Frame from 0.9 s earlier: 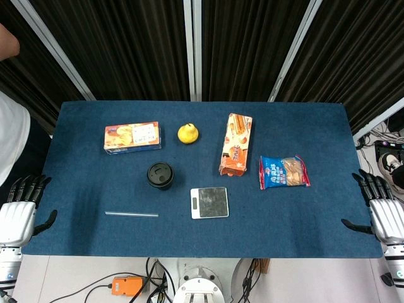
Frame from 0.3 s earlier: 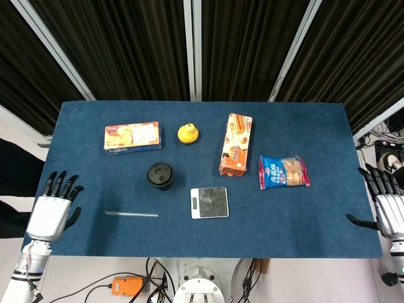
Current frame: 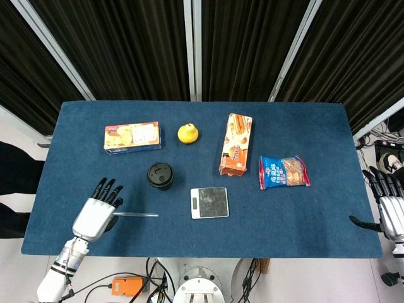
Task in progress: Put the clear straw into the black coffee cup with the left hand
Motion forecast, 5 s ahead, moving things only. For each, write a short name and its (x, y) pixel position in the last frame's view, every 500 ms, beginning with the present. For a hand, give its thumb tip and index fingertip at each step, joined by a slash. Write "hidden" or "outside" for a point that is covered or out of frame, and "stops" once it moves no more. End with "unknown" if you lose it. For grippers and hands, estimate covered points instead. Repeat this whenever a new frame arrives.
clear straw: (131, 214) (131, 214) (131, 214) (129, 213) (125, 200) (137, 172) (153, 160) (157, 162) (158, 168) (158, 174) (158, 174)
left robot hand: (117, 216)/(122, 201) (138, 217)/(144, 203) (142, 214)/(146, 206) (138, 214)/(141, 206) (131, 200)/(131, 193) (138, 170)/(135, 164) (152, 157)/(149, 150) (157, 159)/(154, 152) (158, 165)/(157, 150) (142, 169)/(141, 144) (117, 170)/(111, 140)
right robot hand: (350, 217)/(363, 171) (347, 215)/(360, 169) (347, 216)/(359, 170) (346, 216)/(357, 170) (340, 219)/(347, 173) (334, 222)/(338, 176) (332, 223)/(334, 177) (331, 222)/(334, 177) (332, 222)/(335, 176) (335, 220)/(341, 174) (340, 217)/(348, 172)

